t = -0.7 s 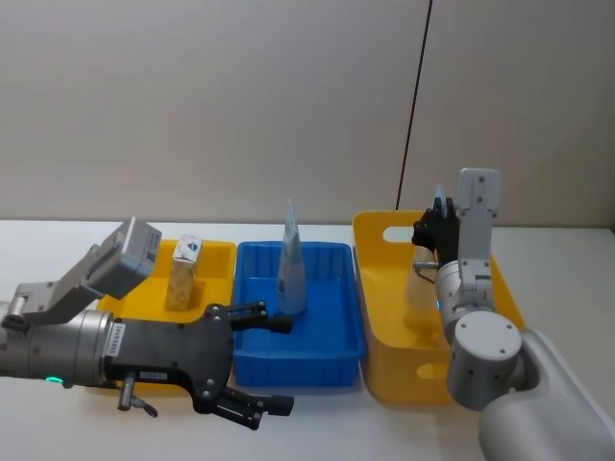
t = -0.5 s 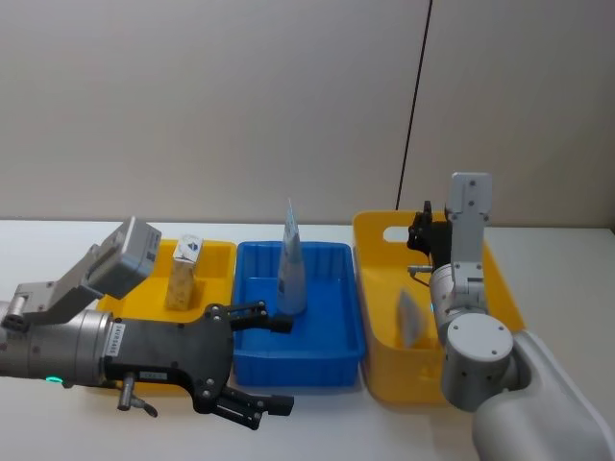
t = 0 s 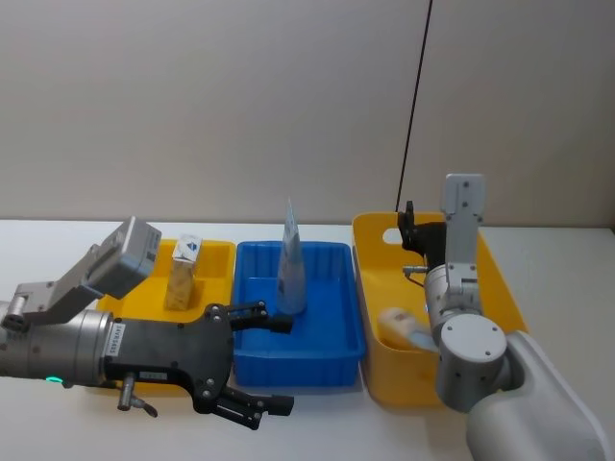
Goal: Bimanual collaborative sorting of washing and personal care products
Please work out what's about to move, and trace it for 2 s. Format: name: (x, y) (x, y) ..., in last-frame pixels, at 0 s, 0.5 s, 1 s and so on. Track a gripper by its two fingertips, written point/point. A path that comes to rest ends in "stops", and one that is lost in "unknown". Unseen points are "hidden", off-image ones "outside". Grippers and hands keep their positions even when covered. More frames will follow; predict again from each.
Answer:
robot's right gripper: (413, 202)/(454, 201) (417, 181)/(478, 182) (432, 206)/(495, 203) (436, 253)/(497, 239) (434, 289)/(490, 265)

